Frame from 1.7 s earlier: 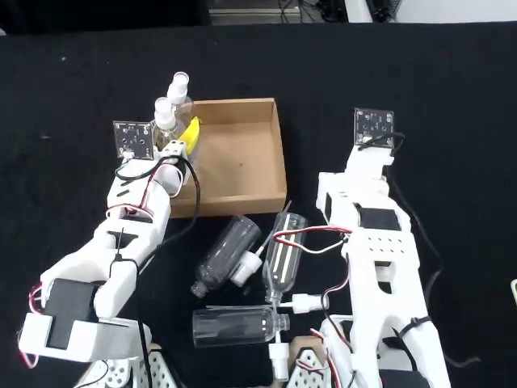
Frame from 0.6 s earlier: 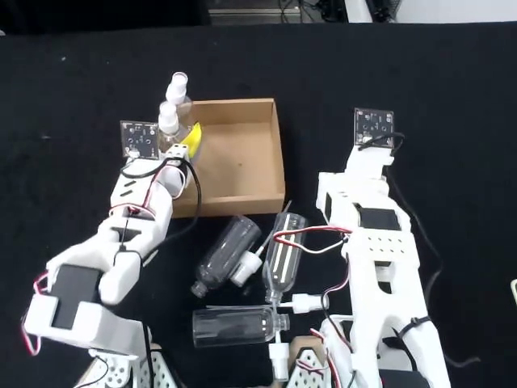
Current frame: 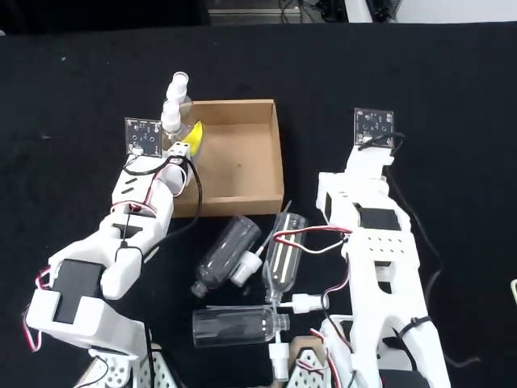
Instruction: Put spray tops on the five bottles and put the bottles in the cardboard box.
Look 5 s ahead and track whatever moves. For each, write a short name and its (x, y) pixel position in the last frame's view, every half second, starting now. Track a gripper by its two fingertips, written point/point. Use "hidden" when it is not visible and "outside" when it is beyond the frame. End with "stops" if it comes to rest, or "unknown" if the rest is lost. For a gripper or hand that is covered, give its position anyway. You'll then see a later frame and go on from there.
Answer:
clear bottle with white spray top: (174, 137) (175, 138) (176, 142) (179, 149) stops
left gripper: (162, 122)/(200, 121) (161, 123)/(207, 123) (160, 122)/(212, 125) (155, 122)/(207, 126) (146, 154)/(202, 160) (156, 196)/(209, 209) (140, 208)/(192, 218) (98, 203)/(155, 200) (64, 210)/(119, 192) (30, 217)/(84, 184) (16, 220)/(70, 180)
right gripper: (343, 212)/(365, 212) (343, 212)/(365, 212) (343, 212)/(365, 212) (343, 212)/(365, 212) (343, 212)/(365, 212) (343, 212)/(365, 212) (327, 221)/(349, 210) (301, 236)/(320, 211) (277, 252)/(278, 225) (254, 268)/(236, 239) (244, 272)/(219, 246)

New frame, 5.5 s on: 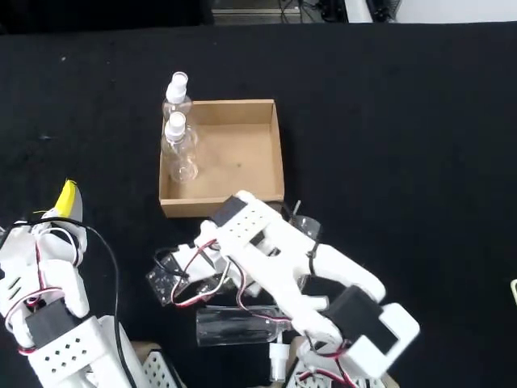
clear plastic bottle: (227, 255) (296, 239) (365, 223) (423, 217) hidden hidden hidden hidden hidden hidden hidden
left gripper: (16, 220)/(70, 180) (16, 220)/(70, 180) (16, 220)/(70, 180) (16, 220)/(70, 180) (30, 217)/(85, 179) (37, 215)/(93, 178) (38, 215)/(94, 178) stops
right gripper: (243, 268)/(217, 247) (302, 244)/(297, 232) (361, 219)/(377, 216) (410, 206)/(443, 211) (420, 208)/(451, 216) (423, 205)/(454, 214) (418, 200)/(450, 211) (416, 198)/(448, 209) (418, 197)/(449, 208) (419, 197)/(450, 207) (421, 188)/(455, 196)

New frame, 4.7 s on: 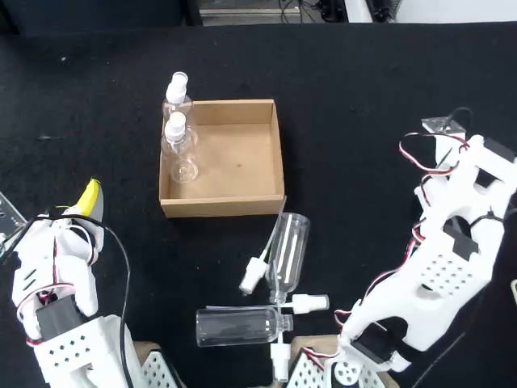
clear plastic bottle: hidden (440, 196) (421, 219) (409, 240) (410, 236) (413, 224) (411, 223) (412, 222) (415, 222) (422, 223) (432, 227)
left gripper: (39, 214)/(95, 179) (42, 211)/(97, 177) (79, 240)/(123, 227) (94, 258)/(133, 251) (96, 263)/(135, 257) (97, 264)/(136, 259) (98, 264)/(137, 259) (100, 265)/(139, 260) (119, 265)/(157, 266) (163, 266)/(197, 280) (207, 268)/(237, 290)
right gripper: (420, 196)/(451, 206) (422, 183)/(458, 189) (403, 197)/(442, 203) (391, 217)/(432, 224) (391, 214)/(432, 221) (393, 202)/(434, 208) (392, 201)/(433, 207) (393, 199)/(434, 206) (397, 198)/(438, 207) (405, 199)/(445, 210) (417, 202)/(456, 216)

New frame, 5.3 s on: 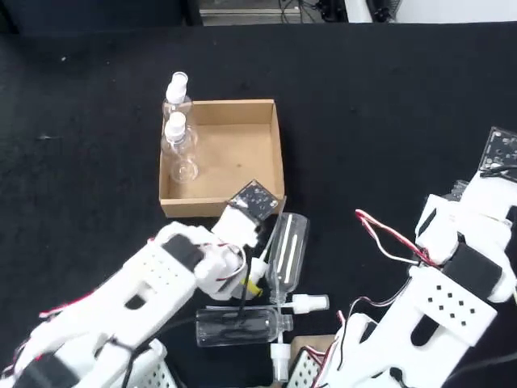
clear plastic bottle: (441, 232) (441, 232) (429, 228) (418, 224) (406, 220) (321, 209) (293, 216) (292, 218) stops
white spray top with tube: (260, 260) (259, 260) (219, 260) (179, 260) (139, 260) (100, 271) (87, 259) (83, 266) (82, 268) (82, 268) (83, 277)
clear plastic bottle: (287, 256) (288, 255) (287, 255) (286, 255) (285, 255) (285, 255) (283, 255) (279, 255) stops
left gripper: (233, 270)/(261, 293) (245, 269)/(269, 281) (204, 267)/(226, 280) (162, 264)/(183, 280) (121, 262)/(141, 279) (81, 272)/(97, 292) (70, 263)/(84, 282) (60, 263)/(90, 285) (54, 271)/(95, 272) (53, 276)/(99, 251) (51, 281)/(86, 241)
right gripper: (427, 206)/(465, 223) (427, 206)/(465, 223) (414, 203)/(453, 217) (401, 199)/(441, 210) (388, 196)/(429, 204) (298, 185)/(341, 182) (268, 191)/(310, 185) (268, 193)/(310, 186) stops

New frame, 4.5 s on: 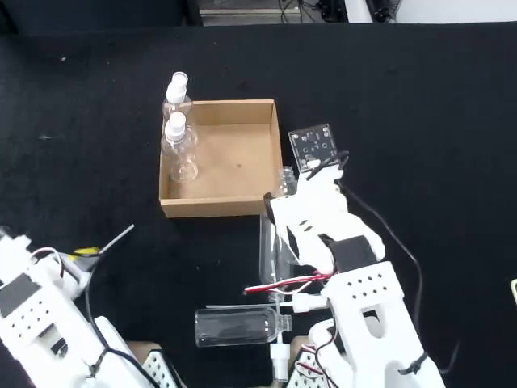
clear plastic bottle: (292, 221) (292, 221) (292, 221) (292, 221) (292, 221) (292, 221) (292, 221) (293, 214) (294, 203) (296, 191) (293, 186)
white spray top with tube: (82, 268) (83, 277) (82, 285) (70, 277) hidden (63, 257) (63, 257) (65, 239) (69, 210) (72, 180) (112, 148)
left gripper: (53, 276)/(99, 251) (51, 281)/(86, 241) (50, 287)/(73, 246) (44, 277)/(60, 251) (39, 250)/(59, 235) (43, 245)/(76, 236) (48, 246)/(88, 241) (52, 222)/(90, 219) (56, 181)/(88, 178) (60, 139)/(86, 137) (100, 108)/(127, 108)
right gripper: (267, 196)/(309, 188) (267, 196)/(309, 188) (267, 196)/(309, 188) (267, 196)/(309, 188) (267, 196)/(309, 188) (267, 196)/(309, 188) (267, 197)/(309, 189) (267, 191)/(308, 181) (265, 181)/(306, 167) (264, 171)/(303, 153) (261, 169)/(300, 150)

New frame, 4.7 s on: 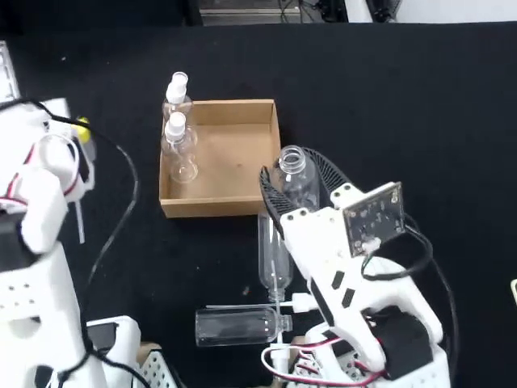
clear plastic bottle: (296, 186) (291, 187) (285, 188) (281, 188) (280, 190) (280, 190) (280, 190) (280, 190) (280, 190) (280, 190) (286, 187)
white spray top with tube: (74, 168) (138, 135) (202, 101) (253, 73) (253, 73) (275, 68) (279, 80) (283, 91) (286, 95) (282, 134) (285, 154)
left gripper: (61, 123)/(85, 120) (126, 98)/(155, 99) (191, 73)/(224, 78) (242, 53)/(279, 59) (241, 53)/(279, 58) (263, 47)/(301, 52) (268, 60)/(306, 67) (273, 72)/(311, 80) (278, 77)/(312, 84) (272, 103)/(328, 125) (195, 122)/(255, 136)
right gripper: (263, 167)/(302, 148) (259, 170)/(298, 151) (255, 173)/(293, 154) (251, 175)/(290, 156) (250, 176)/(288, 158) (250, 176)/(288, 158) (250, 176)/(288, 158) (250, 176)/(288, 158) (250, 176)/(288, 158) (250, 176)/(288, 158) (257, 169)/(297, 154)

